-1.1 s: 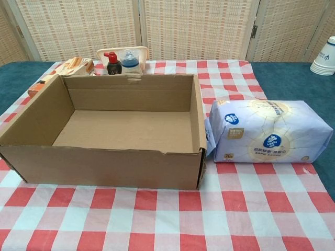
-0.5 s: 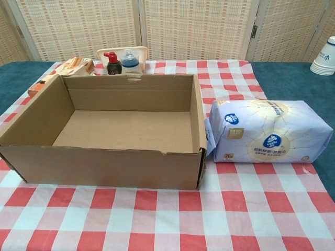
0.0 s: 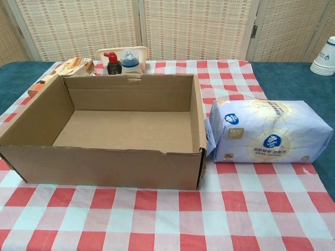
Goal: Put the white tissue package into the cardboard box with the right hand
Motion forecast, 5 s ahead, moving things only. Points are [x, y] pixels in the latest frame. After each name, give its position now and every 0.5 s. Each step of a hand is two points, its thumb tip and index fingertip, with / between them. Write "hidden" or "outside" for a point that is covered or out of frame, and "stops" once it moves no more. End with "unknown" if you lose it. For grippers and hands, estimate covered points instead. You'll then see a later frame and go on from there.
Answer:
white and lavender tissue package: [271, 131] [271, 131] [271, 131] [271, 131] [271, 131] [271, 131] [272, 131] [278, 110] [274, 37] [166, 43] [121, 78]
right robot hand with orange fingertips: outside [334, 107]/[319, 55] [322, 119]/[283, 65] [295, 132]/[255, 81] [283, 142]/[247, 93] [277, 151]/[243, 101] [275, 142]/[250, 103] [286, 122]/[259, 77] [286, 52]/[259, 0] [174, 59]/[152, 0] [131, 93]/[112, 40]

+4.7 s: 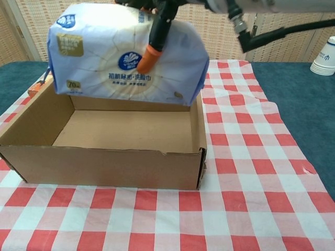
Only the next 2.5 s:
white and lavender tissue package: [128, 55] [116, 94] [122, 127] stops
right robot hand with orange fingertips: [139, 71]/[119, 13] [126, 107]/[107, 58] [125, 99]/[98, 41] [210, 55]/[182, 12] outside outside

